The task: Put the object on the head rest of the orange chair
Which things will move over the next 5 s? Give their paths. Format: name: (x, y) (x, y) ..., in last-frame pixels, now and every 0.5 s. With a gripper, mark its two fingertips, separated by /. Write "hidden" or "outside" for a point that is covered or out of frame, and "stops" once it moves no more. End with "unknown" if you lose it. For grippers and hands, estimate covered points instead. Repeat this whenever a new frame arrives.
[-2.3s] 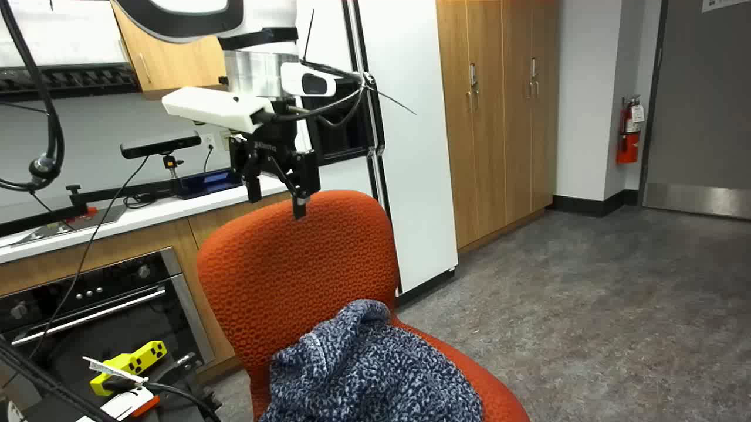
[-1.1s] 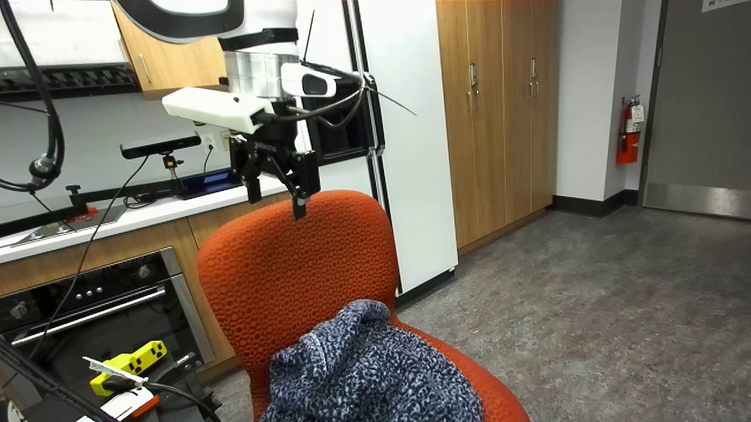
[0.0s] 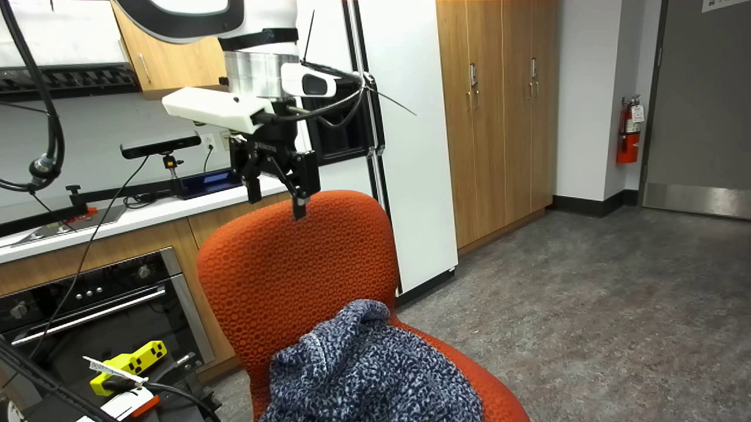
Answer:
gripper: (299, 217)/(258, 203) (299, 217)/(258, 203) (299, 217)/(258, 203) (300, 217)/(259, 203) (348, 211)/(307, 206) (365, 254)/(328, 248) (362, 273)/(328, 264) (370, 275)/(335, 267) (359, 322)/(327, 308) (355, 372)/(323, 349) (364, 372)/(336, 352)

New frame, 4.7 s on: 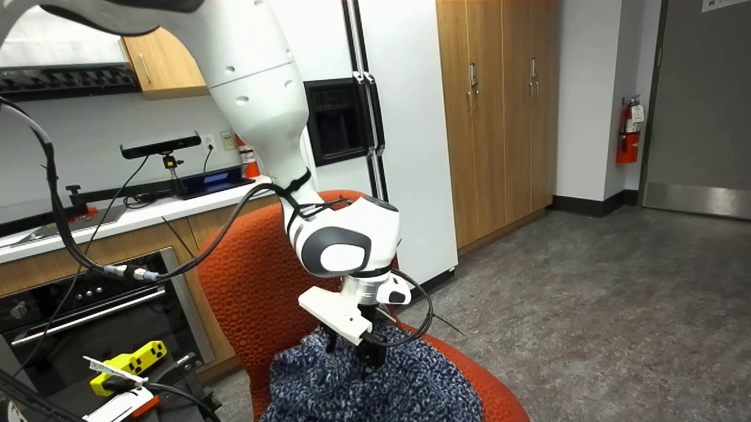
blue speckled knit sweater: (368, 376) (370, 376) (370, 375) (370, 373) (360, 353) (346, 318) (327, 294) (306, 279) (303, 284) (306, 291) (309, 301)
gripper: (362, 378)/(331, 354) (363, 366)/(344, 352) (365, 350)/(363, 349) (346, 315)/(345, 314) (328, 238)/(326, 238) (310, 144)/(309, 144) (269, 71)/(269, 72) (220, 58)/(220, 59) (211, 77)/(210, 78) (247, 118)/(246, 118) (271, 165)/(259, 172)

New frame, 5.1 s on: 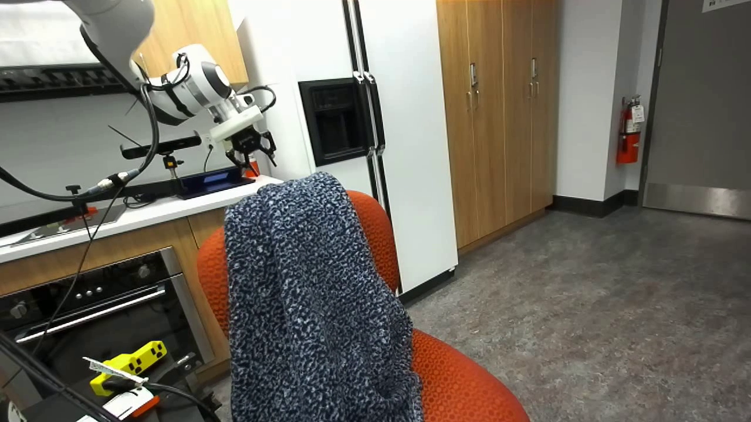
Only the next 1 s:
gripper: (275, 166)/(259, 175) (284, 134)/(260, 152) (305, 78)/(279, 103)

